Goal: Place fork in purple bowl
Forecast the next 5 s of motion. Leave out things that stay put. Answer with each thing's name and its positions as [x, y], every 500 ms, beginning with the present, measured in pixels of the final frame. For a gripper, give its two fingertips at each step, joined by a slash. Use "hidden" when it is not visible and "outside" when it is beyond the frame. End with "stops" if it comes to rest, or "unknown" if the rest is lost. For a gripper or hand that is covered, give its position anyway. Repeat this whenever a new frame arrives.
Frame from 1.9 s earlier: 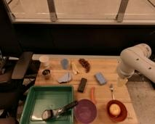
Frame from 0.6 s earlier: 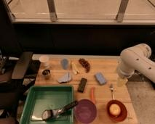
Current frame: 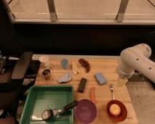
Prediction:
robot's right gripper: [119, 87]/[115, 73] [119, 87]/[115, 73] [118, 86]/[108, 73] [119, 87]/[106, 78] [123, 86]/[110, 77] [122, 87]/[110, 77] [121, 89]/[107, 81] [120, 95]/[106, 87] [120, 98]/[107, 91] [122, 100]/[109, 92] [120, 99]/[108, 92]

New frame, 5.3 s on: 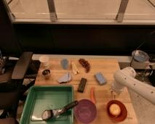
metal fork: [112, 93] [112, 95] [112, 94] [112, 87] [108, 78] [101, 73] [102, 73] [99, 79] [95, 91] [91, 99] [87, 107]
robot's right gripper: [116, 97]/[109, 93] [112, 95]/[112, 95] [111, 95]/[111, 95] [113, 87]/[112, 86] [109, 76]/[108, 75] [103, 73]/[103, 72] [103, 73]/[103, 72] [100, 76]/[99, 76] [96, 89]/[95, 89] [94, 98]/[93, 98] [92, 101]/[91, 101]

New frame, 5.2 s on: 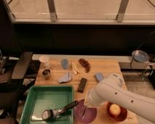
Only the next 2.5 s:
metal fork: [85, 110] [81, 116] [82, 117] [83, 116] stops
robot's right gripper: [88, 105]/[86, 104] [81, 115]/[80, 114] [85, 117]/[78, 113] [92, 118]/[75, 108] [93, 116]/[77, 106] [100, 110]/[83, 99]

